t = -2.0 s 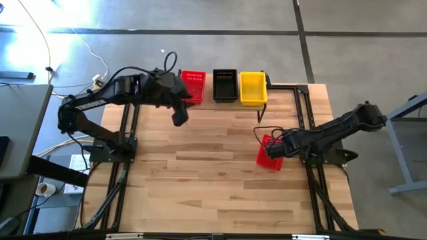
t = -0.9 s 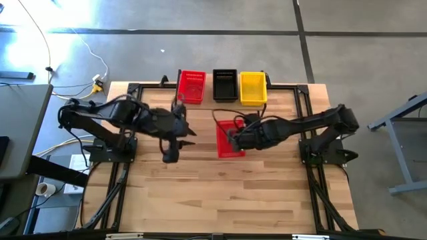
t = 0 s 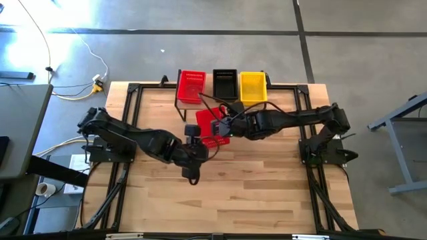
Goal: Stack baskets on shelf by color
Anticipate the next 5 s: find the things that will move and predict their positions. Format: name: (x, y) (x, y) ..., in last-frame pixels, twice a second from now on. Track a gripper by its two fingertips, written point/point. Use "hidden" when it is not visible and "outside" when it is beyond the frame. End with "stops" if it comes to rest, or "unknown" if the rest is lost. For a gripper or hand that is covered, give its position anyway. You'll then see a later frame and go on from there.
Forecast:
red plastic basket: (213, 127) (210, 129) (207, 133) (206, 132) (205, 131) (203, 121) (200, 109) (190, 89) (190, 80) stops
robot's left gripper: (205, 146)/(205, 153) (207, 142)/(207, 148) (205, 146)/(204, 152) (202, 148)/(200, 152) (201, 147)/(201, 148) (198, 144)/(198, 144) (191, 126)/(191, 127) (181, 106)/(181, 106) (181, 94)/(181, 95) stops
robot's right gripper: (222, 117)/(222, 117) (220, 119)/(220, 119) (217, 124)/(217, 124) (216, 126)/(216, 126) (215, 124)/(215, 123) (214, 121)/(220, 117) (222, 107)/(228, 104) (225, 102)/(231, 98) (227, 93)/(233, 90) (228, 89)/(234, 86) (227, 89)/(233, 86)

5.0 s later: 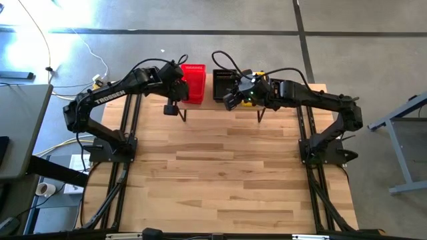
robot's left gripper: (184, 96)/(184, 96) (184, 96)/(184, 96) (184, 95)/(184, 97) (185, 94)/(184, 99) (180, 86)/(180, 91) (171, 81)/(172, 86) (175, 86)/(176, 92) (177, 87)/(177, 92) (177, 101)/(178, 106) (164, 119)/(165, 124) (159, 125)/(159, 130)
robot's right gripper: (227, 89)/(233, 86) (227, 89)/(233, 86) (227, 89)/(233, 86) (227, 90)/(233, 86) (227, 90)/(233, 86) (226, 91)/(232, 88) (227, 91)/(232, 88) (227, 91)/(232, 88) (231, 96)/(237, 92) (235, 110)/(240, 106) (251, 103)/(256, 99)

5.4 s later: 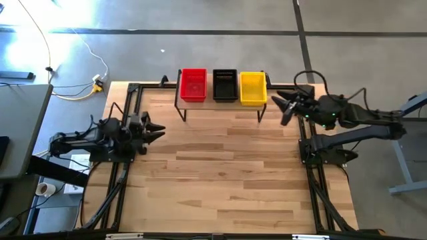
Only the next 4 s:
robot's right gripper: (270, 95)/(274, 91) (283, 104)/(287, 99) (276, 121)/(278, 115) (269, 133)/(270, 127) stops

